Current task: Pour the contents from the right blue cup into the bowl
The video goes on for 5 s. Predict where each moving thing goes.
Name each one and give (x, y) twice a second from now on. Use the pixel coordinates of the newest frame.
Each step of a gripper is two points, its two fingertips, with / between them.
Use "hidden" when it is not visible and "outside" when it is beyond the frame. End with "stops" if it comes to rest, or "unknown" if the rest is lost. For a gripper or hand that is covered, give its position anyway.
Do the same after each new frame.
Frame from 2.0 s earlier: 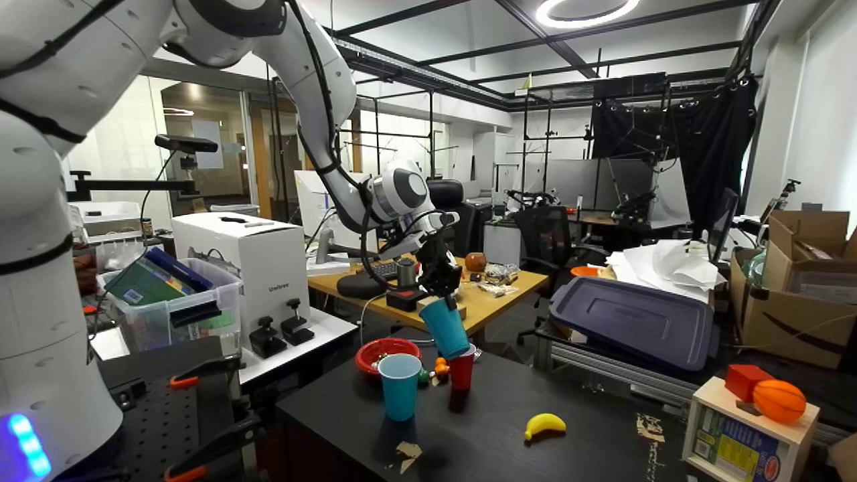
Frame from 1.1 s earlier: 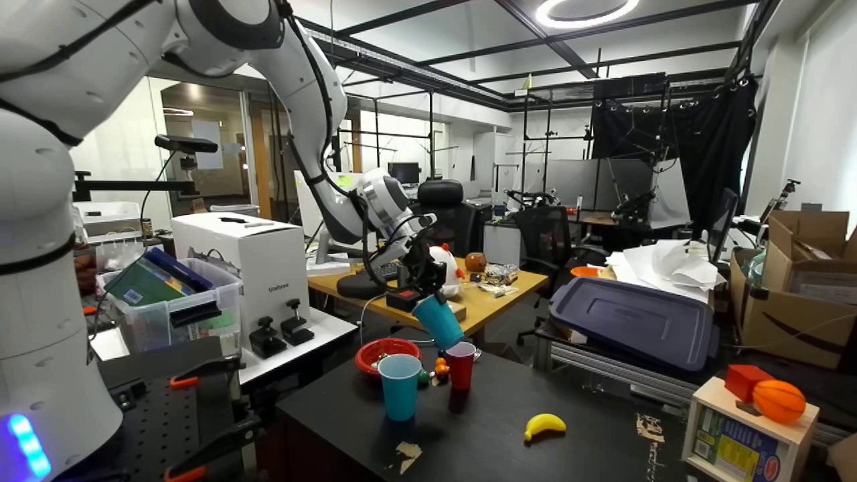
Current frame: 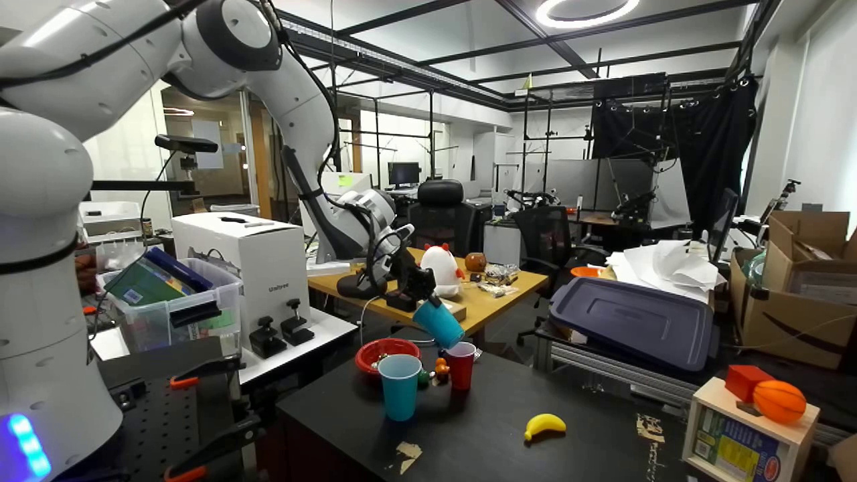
blue plastic cup: (439, 324) (440, 324) (435, 328) (430, 329) (431, 327) (427, 329) (426, 323) (425, 317) (429, 308) (430, 301) (431, 293)
gripper: (438, 304)/(437, 305) (437, 305)/(436, 305) (432, 310)/(431, 311) (423, 314)/(423, 314) (424, 309)/(424, 310) (420, 312)/(420, 313) (413, 310)/(413, 311) (416, 302)/(415, 303) (419, 295)/(418, 296) (421, 287)/(420, 288) (420, 282)/(420, 283)

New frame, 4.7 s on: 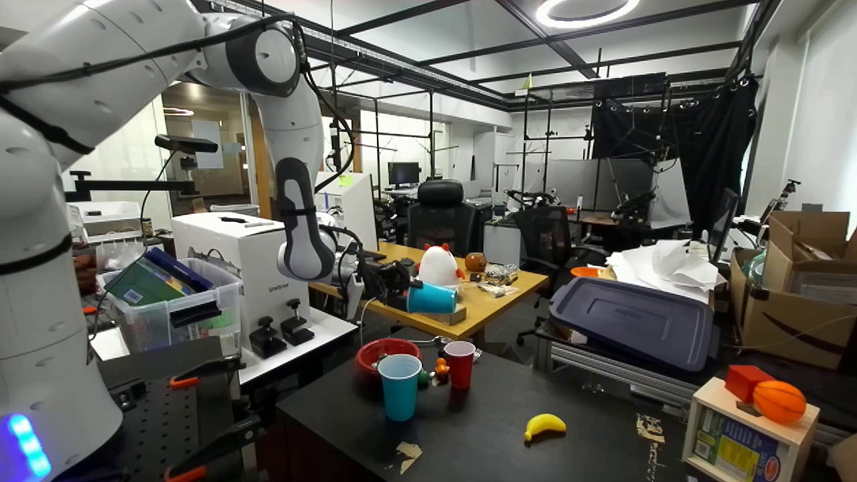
blue plastic cup: (430, 299) (431, 290) (432, 282) (433, 277) (434, 271) (435, 266) (437, 264) (439, 262) (446, 259) (488, 275) (490, 298)
orange and green toy fruit: hidden hidden hidden hidden hidden hidden hidden hidden hidden (465, 399) (478, 417)
gripper: (420, 286)/(420, 287) (420, 280)/(420, 281) (421, 274)/(420, 274) (424, 264)/(424, 265) (423, 263)/(422, 263) (422, 262)/(421, 263) (423, 262)/(423, 262) (426, 258)/(426, 258) (426, 252)/(426, 252) (475, 276)/(474, 276) (476, 299)/(476, 299)

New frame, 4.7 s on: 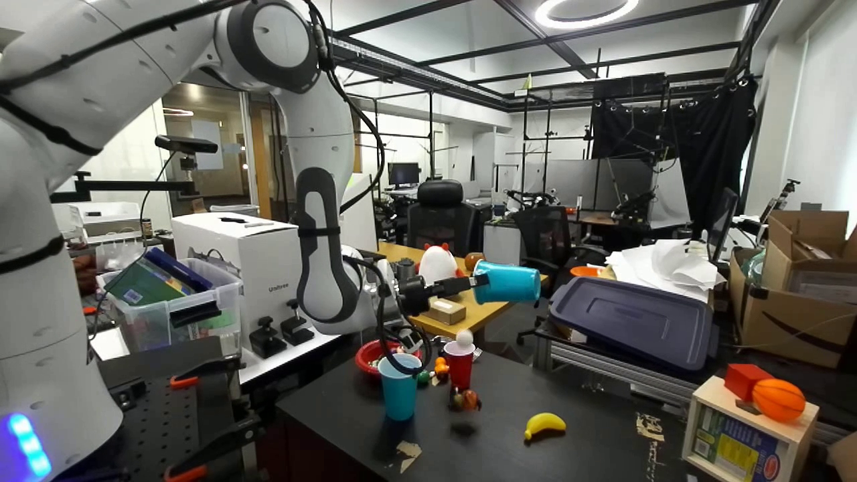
blue plastic cup: (506, 283) (482, 305) (457, 328) (445, 343) (458, 342) (471, 340) (484, 332) (497, 324) (506, 329) (508, 354) (502, 374)
red plastic cup: (459, 366) (453, 369) (446, 372) stops
orange and green toy fruit: (465, 399) (484, 426) (504, 452) (517, 470) stops
gripper: (486, 281)/(486, 281) (465, 305)/(464, 305) (445, 320)/(445, 319) (438, 330)/(437, 329) (457, 332)/(457, 331) (475, 321)/(474, 320) (485, 303)/(485, 301) (511, 308)/(510, 307) (520, 317)/(519, 316) (525, 349)/(524, 347) (517, 368)/(517, 367)

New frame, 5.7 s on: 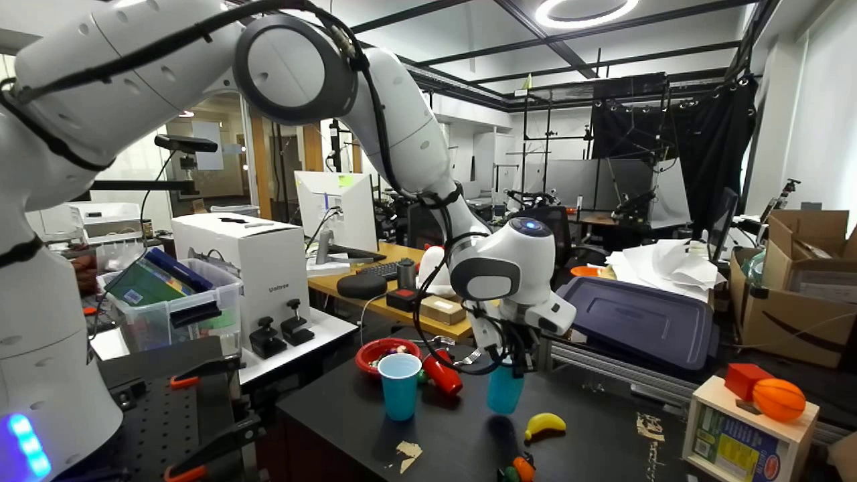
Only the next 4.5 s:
gripper: (519, 377)/(518, 376) (525, 362)/(524, 361) (520, 364)/(519, 363) (521, 367)/(520, 363) (526, 375)/(516, 352) (533, 381)/(518, 349) (529, 360)/(510, 332) (505, 324)/(481, 304) (505, 296)/(474, 285) (523, 281)/(484, 274)

